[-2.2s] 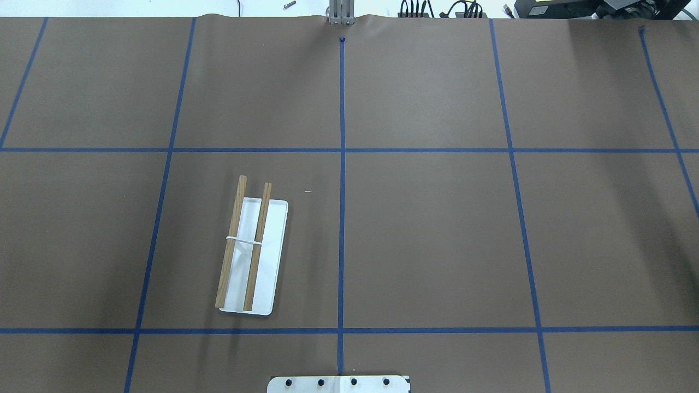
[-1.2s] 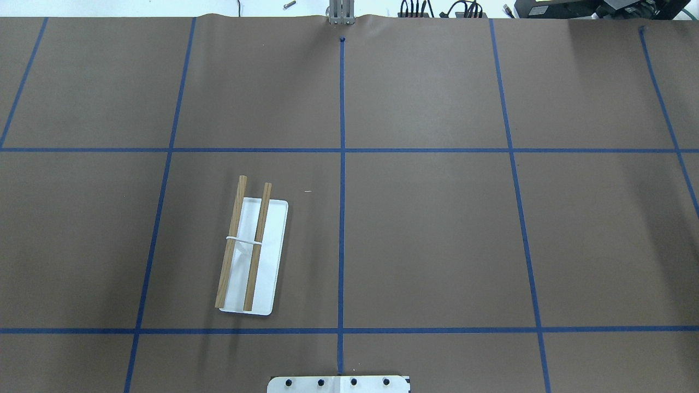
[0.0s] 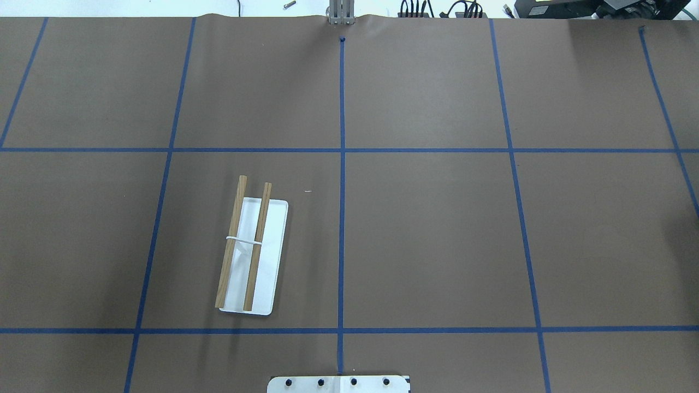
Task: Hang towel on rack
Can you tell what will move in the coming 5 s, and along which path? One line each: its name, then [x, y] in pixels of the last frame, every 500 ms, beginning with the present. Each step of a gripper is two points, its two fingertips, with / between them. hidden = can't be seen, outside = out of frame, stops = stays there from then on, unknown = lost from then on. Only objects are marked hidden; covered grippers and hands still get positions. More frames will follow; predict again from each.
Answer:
blue towel: hidden hidden hidden [694, 164] [629, 141] [538, 108] [442, 107] [339, 95] [305, 85] [292, 80] [292, 78]
robot's left gripper: outside outside outside outside outside outside outside [92, 78]/[125, 58] [176, 96]/[202, 54] [224, 109]/[240, 58] [244, 111]/[256, 57]
robot's right gripper: outside outside outside outside [637, 98]/[639, 98] [528, 80]/[530, 80] [430, 72]/[433, 74] [351, 62]/[354, 64] [322, 48]/[325, 50] [309, 44]/[312, 47] [305, 40]/[308, 43]

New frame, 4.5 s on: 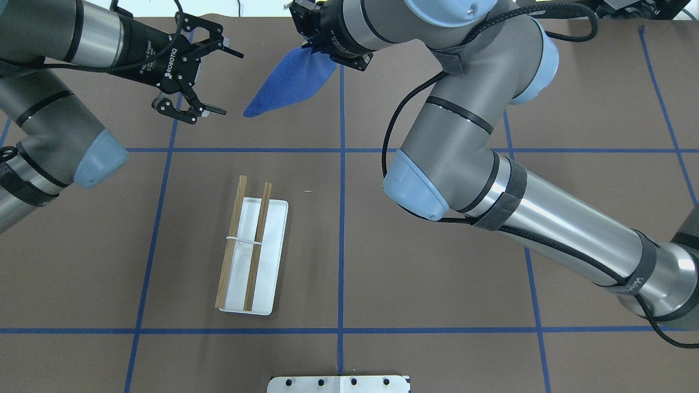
blue towel: [292, 80] [292, 78] [292, 75] [293, 73] [294, 67] [293, 62] [293, 60] [294, 58] [297, 70] [302, 98] [301, 91]
robot's left gripper: [225, 109]/[241, 58] [244, 111]/[256, 57] [246, 113]/[257, 60] [246, 114]/[257, 61] [246, 114]/[257, 61] [247, 114]/[258, 60] [250, 110]/[259, 59] [258, 95]/[262, 63] [262, 79]/[262, 77] [262, 77]/[263, 76] [263, 64]/[263, 63]
robot's right gripper: [309, 44]/[312, 47] [305, 40]/[308, 43] [304, 35]/[307, 37] [305, 34]/[308, 36] [308, 27]/[311, 30] [309, 20]/[312, 23] [308, 19]/[311, 21] [308, 20]/[311, 22] [318, 30]/[321, 32] [334, 66]/[362, 87] [373, 117]/[416, 134]

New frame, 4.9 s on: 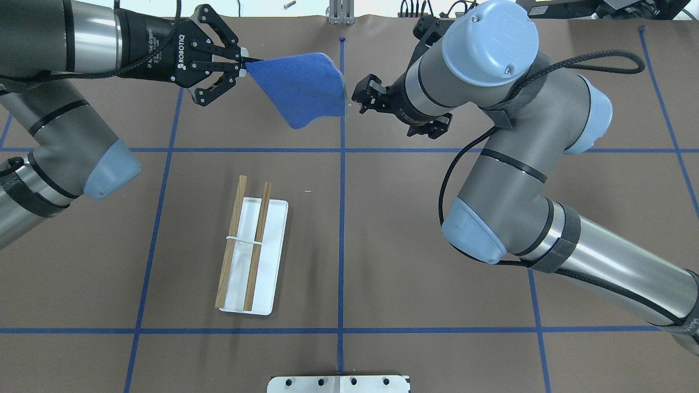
blue towel: [303, 87] [289, 111] [296, 156] [316, 213] [325, 234] [293, 207] [281, 219] [262, 217] [253, 215] stops
robot's left gripper: [263, 67]/[263, 65] [262, 64]/[262, 62] [262, 118]/[262, 117] [303, 199]/[303, 198] [309, 193]/[309, 192] [276, 185]/[276, 184] [248, 194]/[248, 194] [220, 199]/[220, 198] [210, 199]/[210, 198] [200, 195]/[200, 194] [197, 199]/[197, 198]
robot's right gripper: [366, 109]/[409, 129] [418, 147]/[463, 149] [479, 139]/[523, 132] [496, 132]/[540, 124] [499, 127]/[543, 120] [515, 121]/[559, 114] stops

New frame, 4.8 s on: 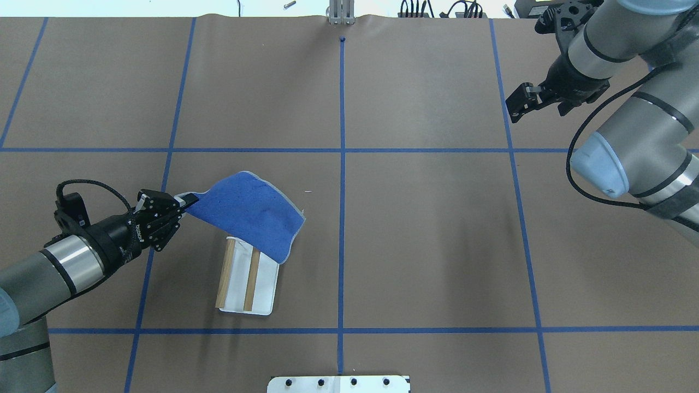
robot's left gripper: [197, 197]/[197, 196] [198, 206]/[198, 195] [187, 219]/[198, 194] [152, 190]/[184, 182] [80, 150]/[123, 162] outside/[33, 141] outside outside outside stops
robot's right gripper: [514, 118]/[558, 112] [513, 118]/[557, 111] [514, 117]/[558, 111] [520, 113]/[565, 107] [521, 113]/[566, 106] [531, 104]/[576, 98] [587, 80]/[632, 71] [692, 69]/outside outside outside outside

